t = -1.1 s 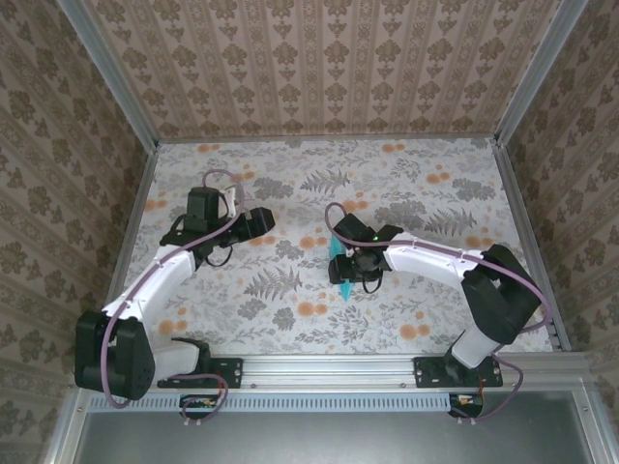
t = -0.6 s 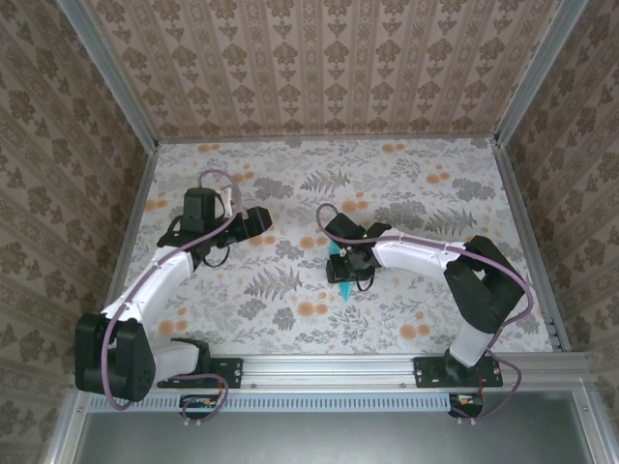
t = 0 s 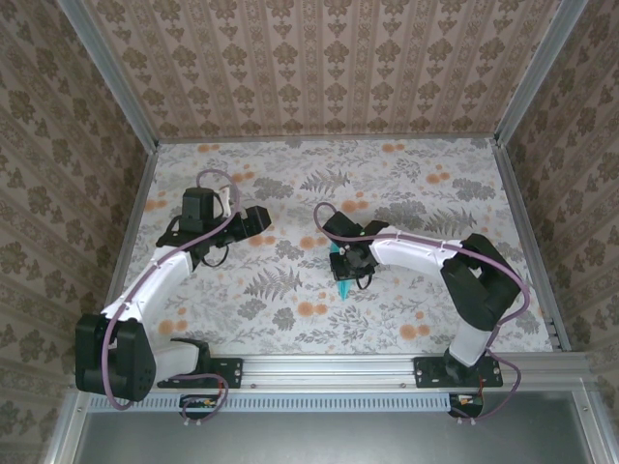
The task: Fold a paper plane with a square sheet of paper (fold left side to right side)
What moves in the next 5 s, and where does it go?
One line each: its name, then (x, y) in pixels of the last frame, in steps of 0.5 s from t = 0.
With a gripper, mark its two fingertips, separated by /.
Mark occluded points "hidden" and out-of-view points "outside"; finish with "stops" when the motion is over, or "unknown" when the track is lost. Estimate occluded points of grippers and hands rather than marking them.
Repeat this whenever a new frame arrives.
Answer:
turquoise paper plane: (340, 264) (340, 264) (348, 228) (351, 201) (352, 199) (352, 204) stops
robot's left gripper: (246, 223)/(268, 213) (243, 225)/(266, 215) (229, 214)/(256, 207) (215, 210)/(245, 207) (213, 211)/(244, 208) (214, 213)/(246, 210) (214, 213)/(245, 209) (206, 212)/(238, 206) (170, 218)/(207, 210) (168, 226)/(203, 221) (184, 219)/(217, 218)
robot's right gripper: (337, 275)/(344, 274) (339, 278)/(344, 277) (347, 243)/(348, 243) (351, 206)/(352, 206) (350, 218)/(354, 218) (347, 221)/(354, 221) (346, 223)/(355, 223) (352, 214)/(370, 213) (393, 211)/(429, 212) (415, 223)/(451, 224) (414, 212)/(448, 211)

